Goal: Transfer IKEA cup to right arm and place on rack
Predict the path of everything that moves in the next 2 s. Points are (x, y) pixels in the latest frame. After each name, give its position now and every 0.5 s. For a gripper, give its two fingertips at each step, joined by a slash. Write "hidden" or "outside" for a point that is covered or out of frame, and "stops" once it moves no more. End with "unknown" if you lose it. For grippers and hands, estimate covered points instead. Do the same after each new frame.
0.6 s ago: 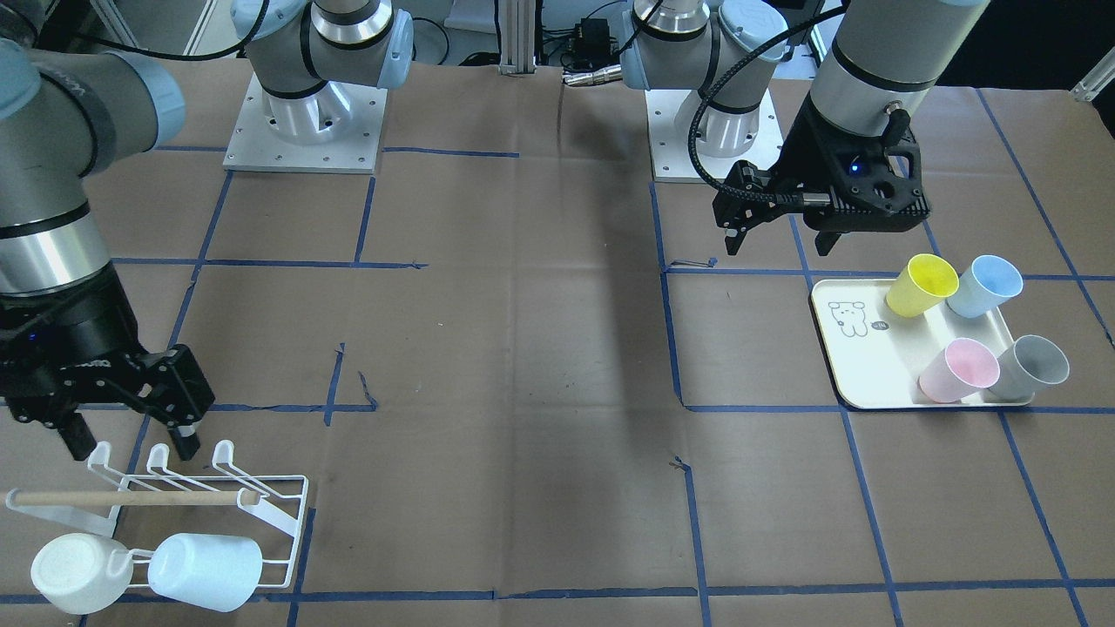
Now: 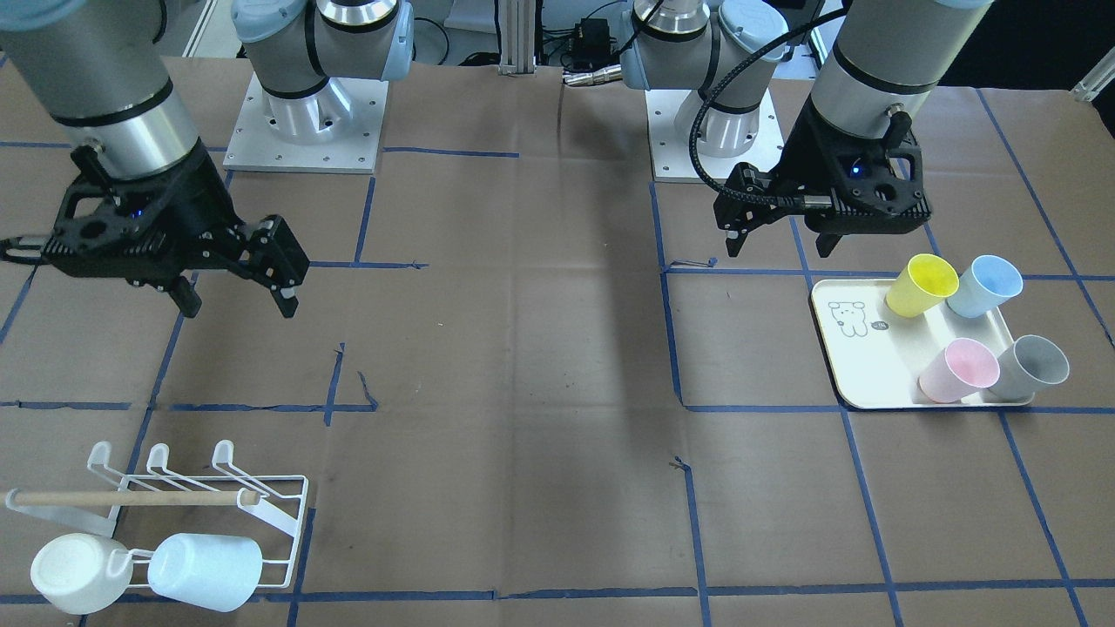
robot's right gripper: (287, 316)/(199, 316) (309, 222)/(220, 223) (327, 203)/(237, 205) stops

